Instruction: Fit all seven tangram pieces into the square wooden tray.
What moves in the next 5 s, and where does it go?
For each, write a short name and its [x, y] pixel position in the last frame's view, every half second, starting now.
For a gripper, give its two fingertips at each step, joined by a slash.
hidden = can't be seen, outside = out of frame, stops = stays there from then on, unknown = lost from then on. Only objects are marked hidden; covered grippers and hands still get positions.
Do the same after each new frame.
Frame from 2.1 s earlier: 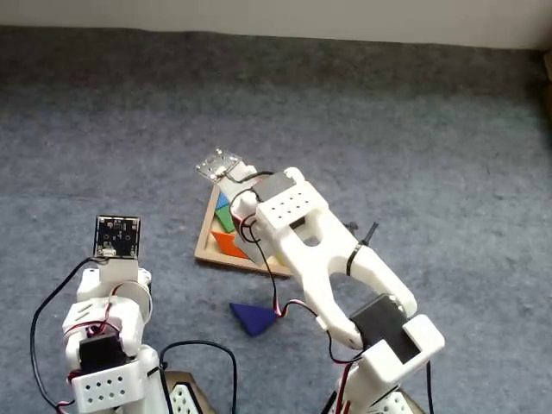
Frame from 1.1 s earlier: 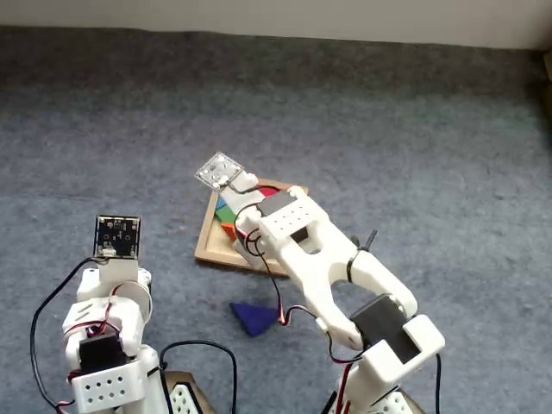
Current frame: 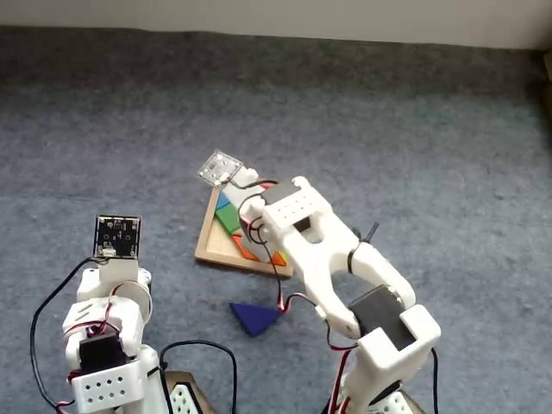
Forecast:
left gripper: [126, 278]/[117, 278] [126, 278]/[117, 278] [119, 268]/[107, 267] [154, 261]/[122, 242] [185, 257]/[154, 234] [228, 291]/[209, 264] [263, 318]/[254, 289] [263, 323]/[258, 296] [262, 320]/[259, 296] [259, 307]/[257, 285] [242, 275]/[230, 258]
right gripper: [254, 254]/[265, 239] [273, 249]/[286, 235] [343, 272]/[355, 265] [371, 273]/[381, 272] [376, 277]/[385, 275] [388, 277]/[397, 276] [398, 277]/[407, 277] stops

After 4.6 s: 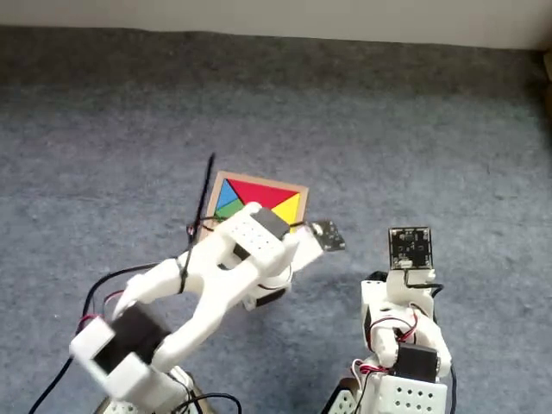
purple triangle piece: hidden hidden hidden [216, 236] [219, 236] [228, 242] [226, 242] [224, 236] stops
left gripper: [259, 304]/[256, 283] [238, 267]/[223, 252] [229, 249]/[209, 237] [224, 243]/[204, 232] [227, 243]/[206, 232] [235, 244]/[214, 235] [236, 245]/[214, 237] [234, 238]/[211, 231] [230, 238]/[208, 232] [206, 219]/[182, 214] [191, 214]/[170, 211]

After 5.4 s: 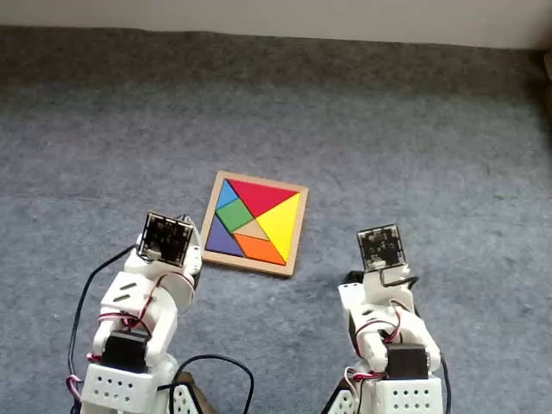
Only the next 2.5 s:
left gripper: [187, 216]/[176, 216] [166, 247]/[156, 247] [145, 279]/[136, 278] [133, 280]/[124, 280] stops
right gripper: [373, 278]/[382, 276] [375, 284]/[384, 283] [377, 291]/[386, 290] stops

